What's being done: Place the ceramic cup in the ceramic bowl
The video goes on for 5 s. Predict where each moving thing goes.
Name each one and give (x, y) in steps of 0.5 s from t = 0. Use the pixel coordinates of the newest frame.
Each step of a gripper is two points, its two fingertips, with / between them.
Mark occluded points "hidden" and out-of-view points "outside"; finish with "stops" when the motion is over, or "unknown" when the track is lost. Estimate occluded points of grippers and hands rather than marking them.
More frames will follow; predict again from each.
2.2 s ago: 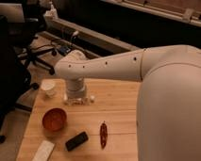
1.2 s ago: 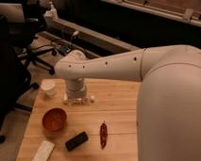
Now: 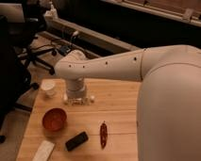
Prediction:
robot's right gripper: (70, 107)/(90, 105) (70, 107)/(90, 105) (70, 107)/(90, 105) (70, 107)/(90, 105) (70, 107)/(90, 105) (70, 107)/(90, 105) (70, 107)/(90, 105) (66, 104)/(85, 101) (39, 99)/(59, 95) stops

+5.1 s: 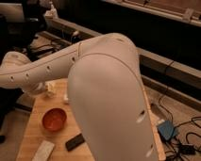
robot's right gripper: (37, 98)/(57, 94) (37, 98)/(57, 94) (38, 97)/(58, 93) (44, 92)/(63, 89) (45, 84)/(64, 83) (47, 83)/(67, 82) (45, 81)/(64, 80) (46, 80)/(65, 79) stops

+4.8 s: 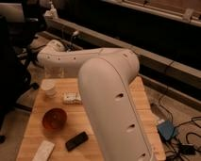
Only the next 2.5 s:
robot's right gripper: (46, 78)/(64, 77) (47, 80)/(64, 79) (48, 83)/(65, 81) (47, 84)/(64, 82) (51, 86)/(59, 85) (55, 88)/(56, 88)

